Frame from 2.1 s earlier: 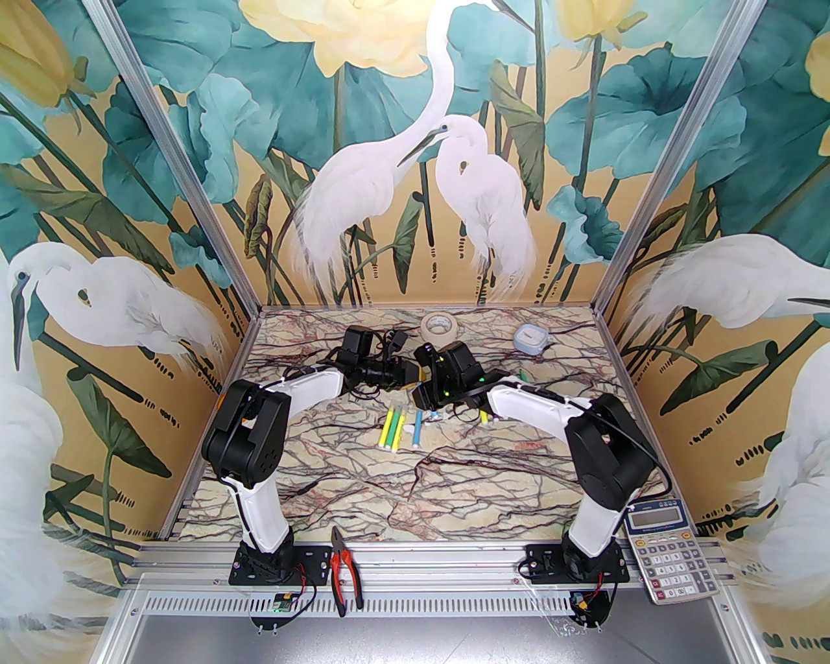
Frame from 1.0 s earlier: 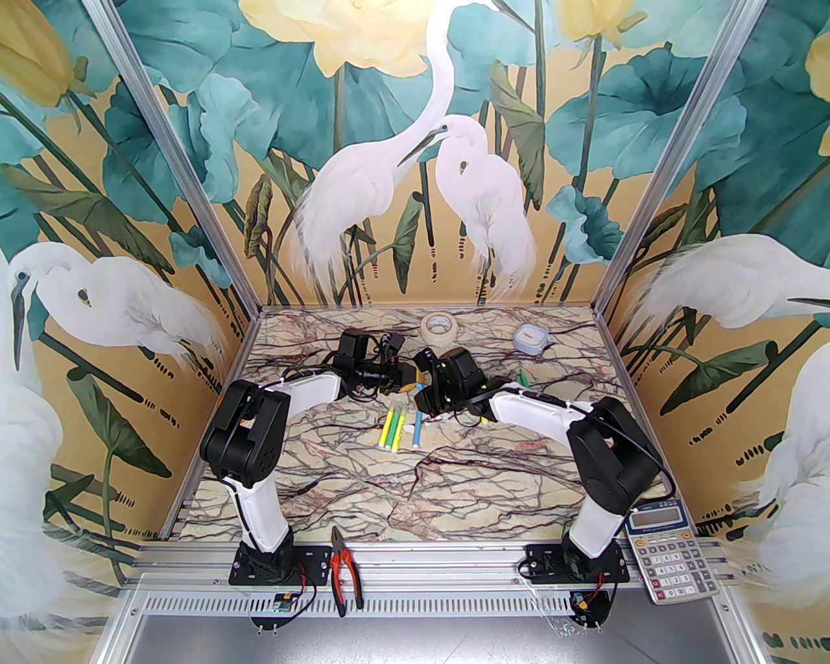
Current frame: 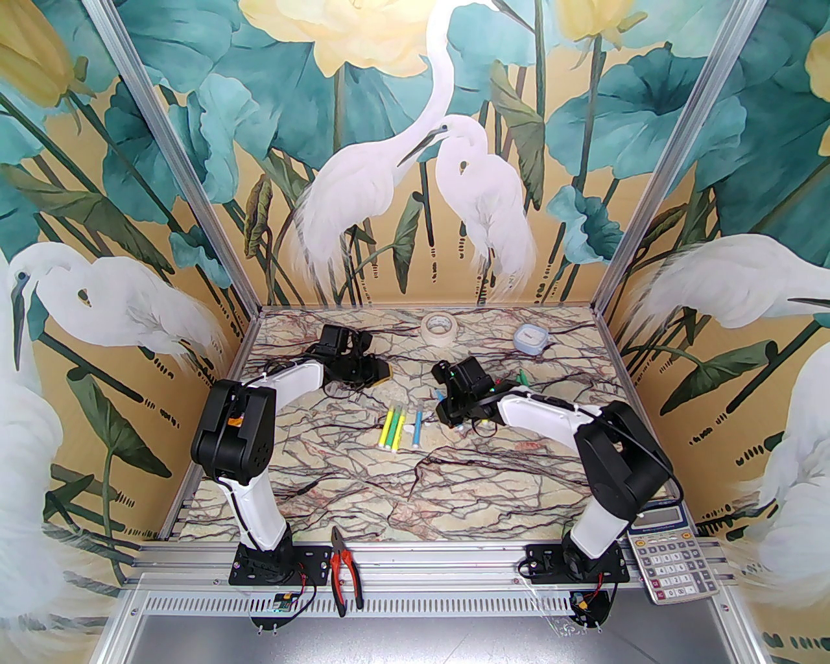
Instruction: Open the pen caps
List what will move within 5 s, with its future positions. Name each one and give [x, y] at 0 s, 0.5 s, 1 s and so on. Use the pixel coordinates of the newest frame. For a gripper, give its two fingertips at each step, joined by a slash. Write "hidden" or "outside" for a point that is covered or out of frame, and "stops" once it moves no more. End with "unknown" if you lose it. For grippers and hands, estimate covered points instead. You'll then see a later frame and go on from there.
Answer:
blue highlighter pen: [449, 410] [472, 408] stops
clear pen cap: [389, 371] [372, 390] [373, 399] stops
left gripper: [390, 370]/[388, 375] [373, 386]/[370, 392] [376, 397]/[371, 399] [372, 399]/[367, 402] [372, 398]/[361, 402] [372, 399]/[359, 403] [373, 394]/[363, 401] [373, 387]/[367, 396] [371, 379]/[369, 390] [366, 374]/[364, 386] [364, 377]/[363, 387]
right gripper: [445, 414]/[451, 410] [468, 410]/[475, 408] [471, 412]/[477, 411] [471, 414]/[477, 412] [471, 414]/[477, 412] [468, 414]/[480, 412] [466, 413]/[478, 411] [447, 415]/[459, 413] [421, 420]/[433, 418] [412, 428]/[424, 426] [415, 430]/[427, 429]

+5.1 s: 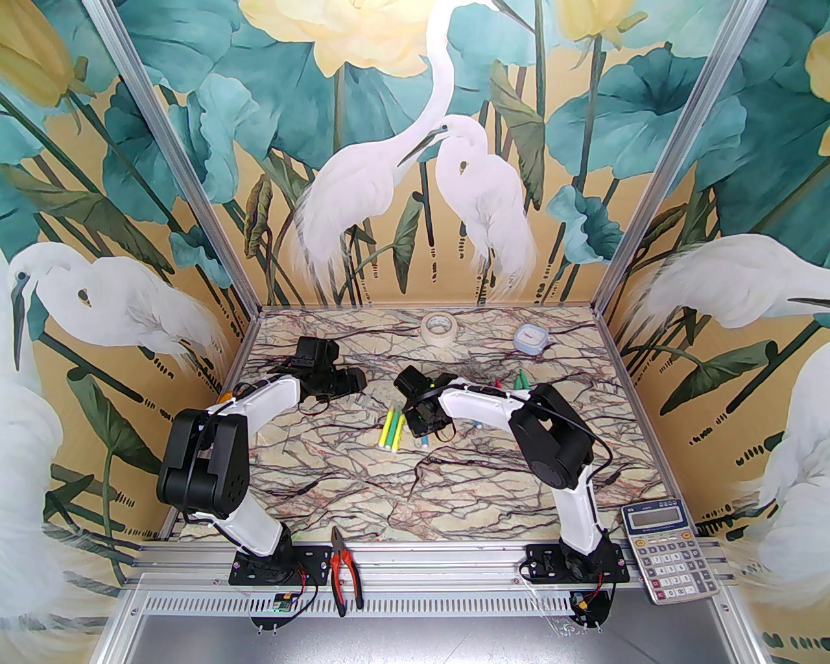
blue highlighter pen: [423, 427] [425, 425] [425, 424] [427, 424] [434, 415] [427, 405] [422, 403] [421, 403] [421, 403] stops
clear pen cap: hidden hidden hidden hidden [427, 396] [419, 386] [413, 383] [412, 383] [412, 383] stops
left gripper: [364, 377]/[363, 388] [366, 377]/[363, 388] [366, 377]/[364, 388] [368, 376]/[367, 386] [383, 375]/[381, 386] [402, 375]/[401, 387] [412, 373]/[410, 386] [414, 375]/[412, 386] [414, 377]/[412, 384] stops
right gripper: [416, 431]/[428, 429] [423, 431]/[431, 428] [423, 428]/[429, 425] [424, 428]/[431, 425] [432, 419]/[438, 416] [426, 412]/[432, 409] [422, 410]/[428, 406] stops

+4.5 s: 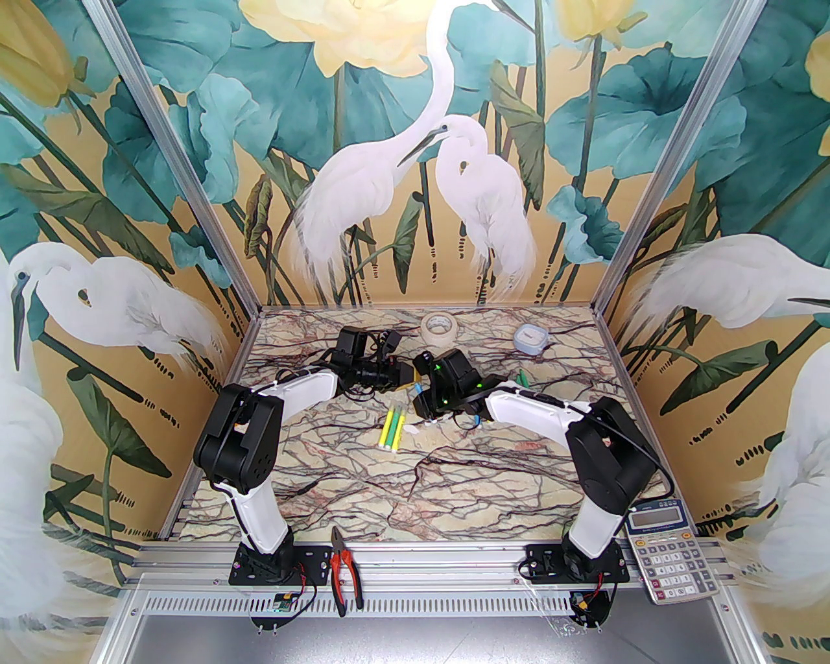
blue highlighter pen: [424, 399] [425, 398] [425, 405] [439, 408] [454, 411] [466, 413] stops
clear pen cap: [414, 379] [414, 376] [411, 383] [400, 388] [387, 393] [377, 399] [373, 409] stops
left gripper: [415, 375]/[414, 381] [415, 372]/[414, 379] [413, 379]/[411, 385] [402, 385]/[399, 390] [389, 390]/[386, 395] [379, 397]/[375, 400] [376, 405]/[371, 407] [376, 406]/[368, 408] [382, 401]/[372, 405] [389, 403]/[382, 410] [383, 400]/[377, 409]
right gripper: [421, 406]/[428, 402] [423, 405]/[429, 401] [423, 410]/[429, 406] [435, 412]/[442, 409] [450, 413]/[456, 411] [461, 414]/[468, 413] [464, 416]/[471, 415] [463, 416]/[473, 415] [461, 414]/[473, 412] [452, 411]/[464, 409] [426, 417]/[438, 415]

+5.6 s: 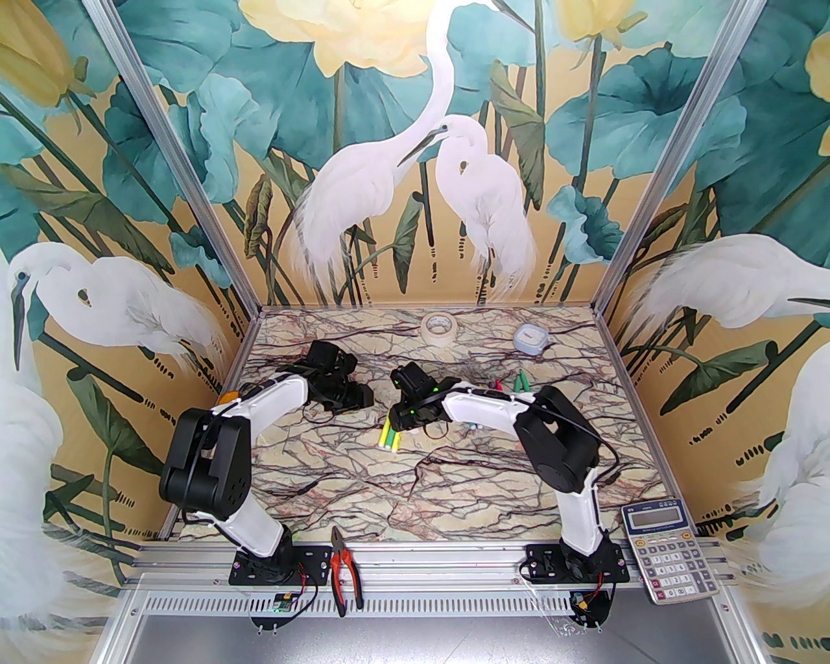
yellow highlighter pen: [398, 431] [402, 431] [406, 431] [409, 431] [412, 431] [417, 429] [419, 424] [420, 416] [420, 409] stops
left gripper: [373, 396]/[368, 406] [371, 395]/[366, 405] [369, 394]/[364, 405] [369, 392]/[364, 403] [370, 389]/[366, 399] [371, 387]/[368, 398] [379, 385]/[376, 396] [391, 383]/[388, 395] [402, 380]/[400, 393] [408, 378]/[405, 391] [411, 376]/[409, 389]
right gripper: [393, 425]/[405, 424] [397, 427]/[408, 426] [401, 429]/[411, 427] [404, 430]/[414, 428] [409, 432]/[416, 429] [413, 431]/[420, 427] [416, 427]/[423, 423] [418, 421]/[424, 417] [420, 415]/[426, 411] stops

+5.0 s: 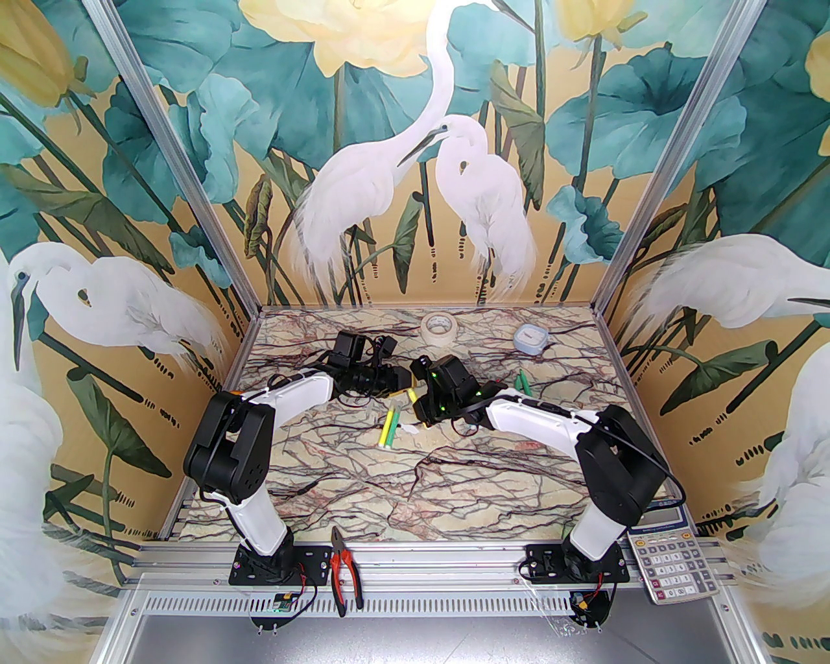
yellow highlighter pen: [419, 407] [419, 407] [419, 406] [419, 407] [418, 408] [420, 412] [427, 421] [448, 417] [456, 415] stops
clear pen cap: [409, 386] [409, 386] [409, 386] [409, 385] [406, 385] [399, 378] [389, 363] [375, 383] [376, 398] [378, 405] [379, 411]
left gripper: [411, 376]/[409, 389] [411, 380]/[410, 388] [411, 381]/[410, 388] [411, 381]/[409, 388] [407, 380]/[406, 387] [401, 374]/[399, 380] [390, 360]/[389, 366] [377, 379]/[374, 385] [379, 396]/[374, 400] [381, 403]/[375, 406] [383, 408]/[376, 411]
right gripper: [419, 414]/[425, 410] [418, 414]/[424, 410] [418, 413]/[424, 409] [418, 414]/[425, 410] [418, 415]/[424, 411] [419, 416]/[425, 412] [426, 426]/[433, 422] [445, 420]/[451, 417] [452, 418]/[458, 415] stops

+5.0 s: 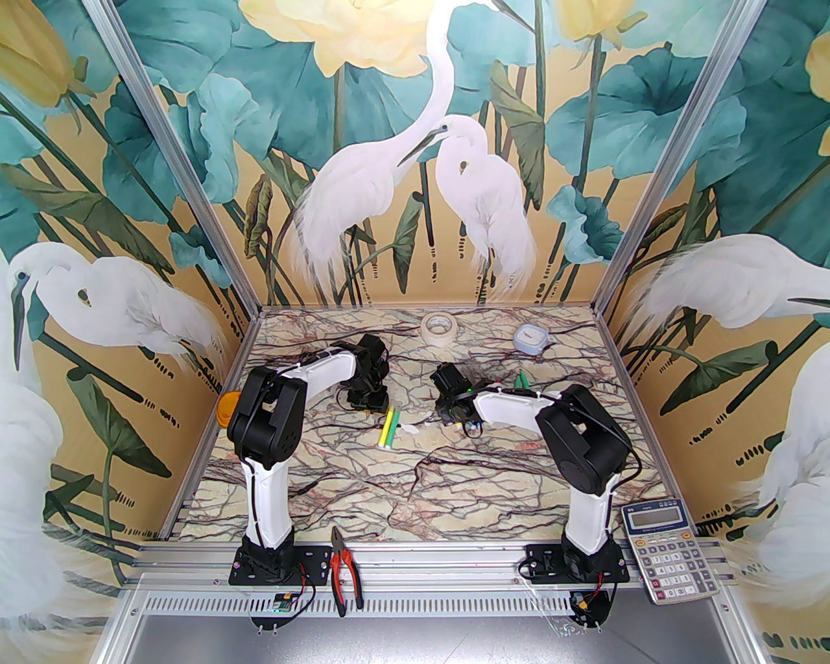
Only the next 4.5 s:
green highlighter pen: [393, 428] [393, 428] [393, 428] [393, 428] [393, 428] [397, 427] [405, 426] [409, 425] [414, 420] [423, 411]
left gripper: [383, 408]/[376, 411] [387, 399]/[377, 404] [374, 384]/[369, 394] [361, 383]/[357, 394] [353, 384]/[350, 396] [353, 386]/[350, 397] [353, 388]/[351, 399] [356, 390]/[353, 402] [357, 386]/[355, 398] [364, 378]/[362, 389]
right gripper: [454, 418]/[462, 416] [452, 417]/[463, 414] [436, 412]/[447, 410] [407, 420]/[418, 418] [387, 428]/[399, 426] [391, 430]/[402, 428] [401, 431]/[410, 429] [406, 429]/[413, 426] [411, 424]/[418, 422] [420, 415]/[426, 412]

